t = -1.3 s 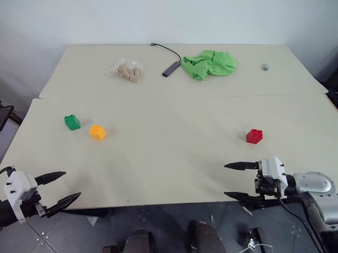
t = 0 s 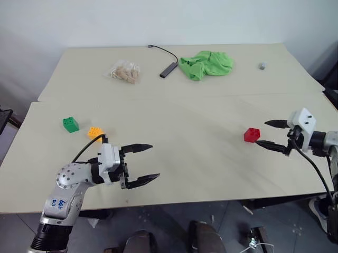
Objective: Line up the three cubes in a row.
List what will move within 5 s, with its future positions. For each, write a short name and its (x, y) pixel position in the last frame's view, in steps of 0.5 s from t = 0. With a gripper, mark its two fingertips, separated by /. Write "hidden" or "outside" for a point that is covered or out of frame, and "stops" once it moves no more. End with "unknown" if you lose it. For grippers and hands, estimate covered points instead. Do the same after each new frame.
red toy brick: (252, 135) (240, 134) (199, 135) (181, 142) stops
green toy brick: (71, 124) (69, 125) (66, 126) (65, 126) (65, 125) (65, 125) (65, 124) (86, 128) (120, 135) (153, 142) (151, 142)
left gripper: (153, 146)/(160, 174) (153, 149)/(161, 175) (135, 151)/(145, 174) (117, 155)/(130, 176) (52, 169)/(75, 173) (37, 144)/(64, 140) (53, 121)/(72, 115) (80, 123)/(92, 120) (118, 129)/(125, 132) (156, 135)/(159, 145) (113, 131)/(123, 139)
right gripper: (264, 123)/(255, 141) (246, 129)/(239, 141) (202, 129)/(199, 141) (185, 135)/(184, 153) (202, 135)/(201, 158) (207, 132)/(205, 159) (202, 127)/(198, 156) (207, 128)/(203, 157) (218, 134)/(214, 163) (230, 140)/(225, 168) (219, 139)/(215, 166)

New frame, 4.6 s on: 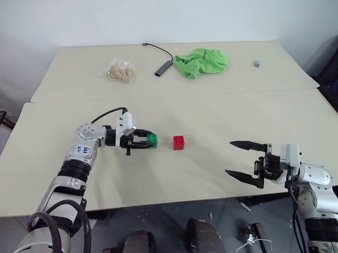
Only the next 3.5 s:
green toy brick: (152, 141) (151, 142) (149, 143) (152, 142) (149, 143) (149, 143) (147, 144) (144, 144)
yellow toy brick: hidden hidden (92, 133) (97, 132) (97, 134) (101, 147) (119, 143) (114, 145)
left gripper: (154, 134)/(157, 144) (102, 130)/(115, 138) (51, 125)/(73, 132) (50, 160)/(72, 164) (75, 143)/(91, 146) (97, 140)/(105, 151) (118, 135)/(122, 147) (96, 129)/(101, 149)
right gripper: (229, 143)/(225, 170) (216, 138)/(213, 165) (203, 132)/(201, 161) (194, 132)/(195, 164) (198, 135)/(198, 167) (205, 138)/(204, 169) (211, 140)/(210, 170) (215, 134)/(214, 161)

